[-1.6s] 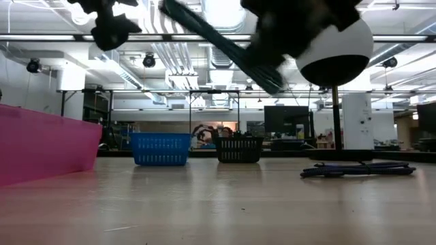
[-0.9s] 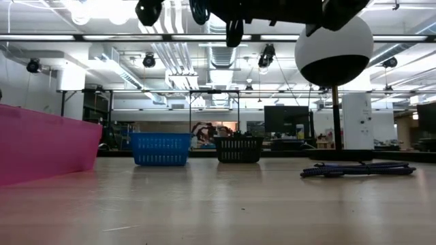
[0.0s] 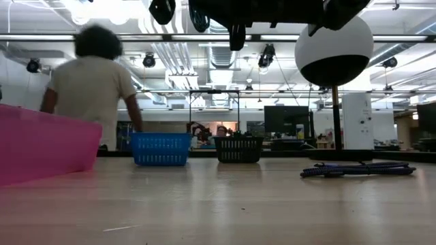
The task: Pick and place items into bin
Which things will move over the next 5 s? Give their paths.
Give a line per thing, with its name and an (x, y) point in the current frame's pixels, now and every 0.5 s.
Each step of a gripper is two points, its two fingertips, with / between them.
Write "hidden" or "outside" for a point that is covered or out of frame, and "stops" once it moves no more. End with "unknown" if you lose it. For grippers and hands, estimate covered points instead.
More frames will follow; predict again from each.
teal cord bundle: (199, 5) (157, 16) (114, 34) (69, 64) (33, 88) hidden hidden hidden hidden hidden hidden
purple cord bundle: (358, 169) (358, 169) (358, 169) (358, 169) (358, 169) (358, 169) (358, 169) (358, 169) (325, 148) (247, 87) (211, 2)
left gripper: outside outside (120, 39)/(101, 39) (73, 74)/(59, 73) (45, 96)/(33, 94) (94, 65)/(77, 69) (124, 40)/(106, 44) (136, 30)/(118, 32) (138, 36)/(119, 37) (139, 35)/(120, 36) outside
right gripper: (193, 4)/(202, 1) (205, 52)/(205, 42) (212, 80)/(208, 66) (211, 79)/(207, 64) (223, 85)/(220, 71) (284, 121)/(287, 112) (321, 146)/(330, 142) (345, 163)/(362, 163) (332, 155)/(351, 156) (259, 99)/(268, 102) (210, 1)/(215, 0)

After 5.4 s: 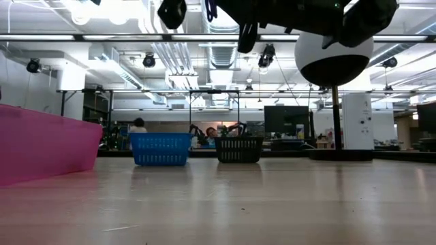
purple cord bundle: (211, 2) (212, 2) hidden hidden (31, 16) hidden hidden hidden hidden hidden hidden
left gripper: outside outside outside outside (56, 19)/(40, 19) (99, 12)/(84, 12) (141, 4)/(129, 5) outside outside outside (96, 2)/(90, 5)
right gripper: (210, 1)/(215, 0) (211, 1)/(216, 0) (211, 49)/(213, 39) (223, 90)/(222, 77) (236, 110)/(232, 98) (236, 109)/(233, 97) (236, 107)/(233, 96) (235, 101)/(232, 94) (228, 88)/(224, 82) (216, 64)/(213, 58) (225, 42)/(222, 36)

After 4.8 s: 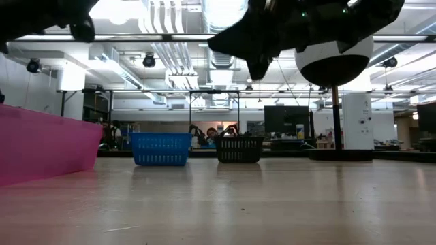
left gripper: (97, 1)/(90, 3) (95, 4)/(91, 8) (95, 5)/(92, 11) (99, 19)/(95, 24) (99, 19)/(95, 24) (98, 27)/(95, 33) (104, 51)/(102, 56) (107, 56)/(105, 61) stops
right gripper: (211, 48)/(208, 42) (247, 34)/(244, 27) (324, 38)/(321, 31) (375, 5)/(373, 3) (358, 22)/(356, 16) (348, 51)/(346, 44) (340, 64)/(338, 58) (335, 65)/(333, 59) stops

